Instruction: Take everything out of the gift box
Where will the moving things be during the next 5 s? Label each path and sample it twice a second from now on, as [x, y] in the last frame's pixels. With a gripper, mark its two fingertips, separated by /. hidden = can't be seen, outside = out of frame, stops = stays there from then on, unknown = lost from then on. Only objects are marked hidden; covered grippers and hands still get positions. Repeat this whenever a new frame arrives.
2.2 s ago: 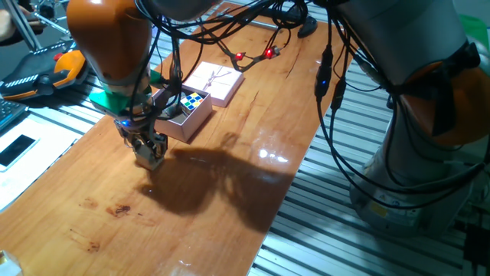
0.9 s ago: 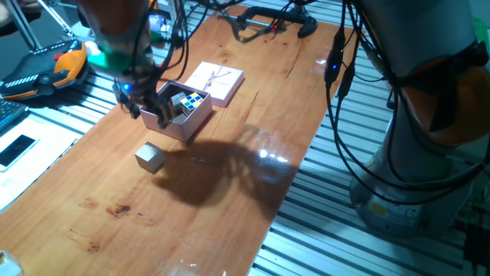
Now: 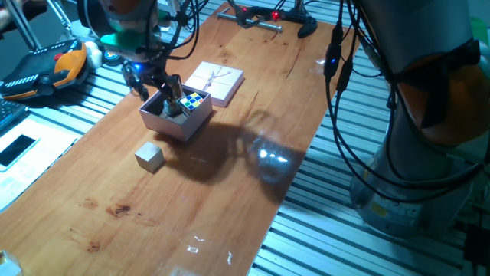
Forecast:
robot gripper: [145, 99]/[175, 107] [156, 93]/[178, 103] [166, 94]/[178, 106] [169, 96]/[179, 108] [171, 97]/[179, 110] [173, 98]/[179, 112] [173, 96]/[178, 110] [174, 95]/[176, 108] [174, 94]/[175, 107] [174, 97]/[175, 110] [174, 99]/[175, 112]

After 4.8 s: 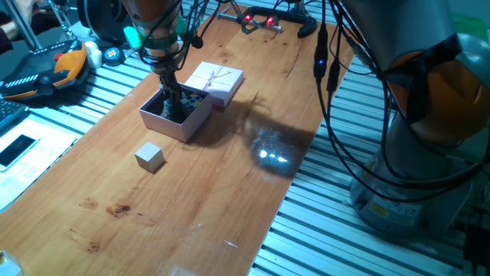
small plastic-wrapped eraser: [175, 107] [175, 107] [174, 105] [173, 104] [173, 101] [171, 96] [166, 92] [160, 92] [156, 102] [155, 113] [156, 123]
robot gripper: [174, 98]/[175, 112] [174, 100]/[175, 113] [174, 103]/[175, 113] [173, 102]/[175, 111] [173, 99]/[175, 108] [171, 94]/[173, 102] [165, 88]/[168, 96] [159, 87]/[163, 95] [156, 97]/[158, 106] [155, 108]/[156, 118] [156, 118]/[155, 128]

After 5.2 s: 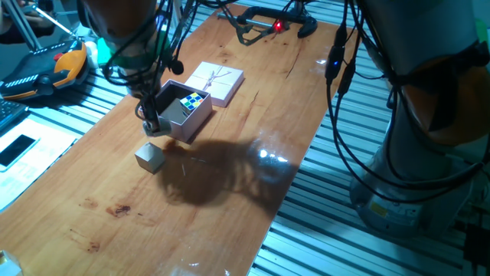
small plastic-wrapped eraser: [157, 126] [157, 129] [158, 129] [159, 133] [161, 136] [162, 138] stops
robot gripper: [157, 122]/[155, 132] [157, 125]/[155, 135] [157, 124]/[155, 134] [159, 128]/[156, 138] [160, 131]/[157, 141] [160, 131]/[158, 141] [158, 123]/[157, 135] [156, 115]/[155, 129] [162, 96]/[162, 110] [171, 90]/[172, 102] [177, 91]/[179, 103]

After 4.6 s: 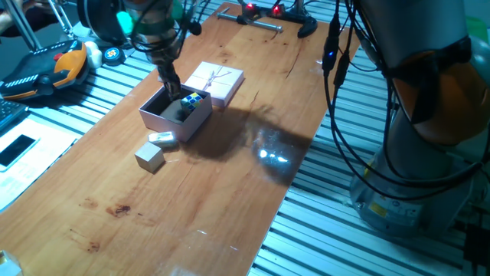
Rubik's cube: [192, 107] [192, 107] [192, 107] [192, 107] [192, 107] [192, 107] [192, 107] [192, 107] [191, 106] [186, 104] [176, 100]
robot gripper: [173, 89]/[175, 101] [178, 91]/[180, 104] [181, 96]/[184, 109] [185, 100]/[188, 113] [187, 102]/[189, 116] [188, 103]/[191, 117] [189, 103]/[191, 117] [190, 103]/[192, 116] [190, 101]/[191, 114] [185, 98]/[186, 112] [175, 94]/[176, 108]

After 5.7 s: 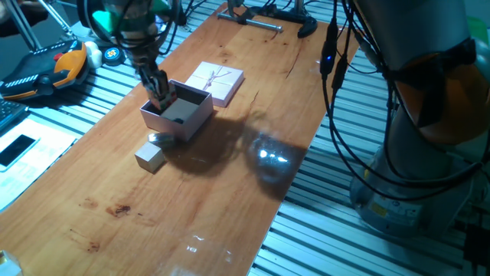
Rubik's cube: [163, 96] [161, 99] [158, 102] [150, 108] [140, 116] [135, 124] [132, 131] [130, 138] [129, 143] [130, 146] [129, 148]
robot gripper: [162, 89]/[162, 103] [160, 92]/[160, 106] [158, 95]/[157, 109] [151, 101]/[148, 115] [140, 110]/[137, 123] [135, 118]/[131, 131] [133, 124]/[127, 138] [132, 131]/[124, 146] [131, 136]/[123, 152] [131, 139]/[124, 154] [131, 140]/[124, 156]

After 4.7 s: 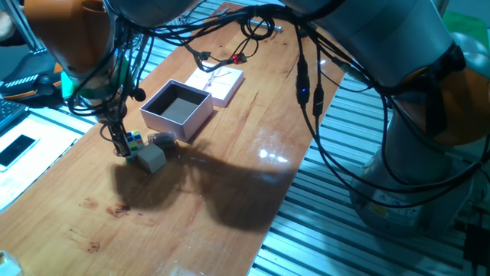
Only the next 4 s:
robot gripper: [132, 140]/[124, 155] [131, 138]/[124, 154] [131, 135]/[124, 150] [131, 138]/[125, 154] [129, 135]/[125, 153] [129, 119]/[132, 134] [140, 104]/[142, 119] [157, 86]/[154, 100] [170, 76]/[162, 89]

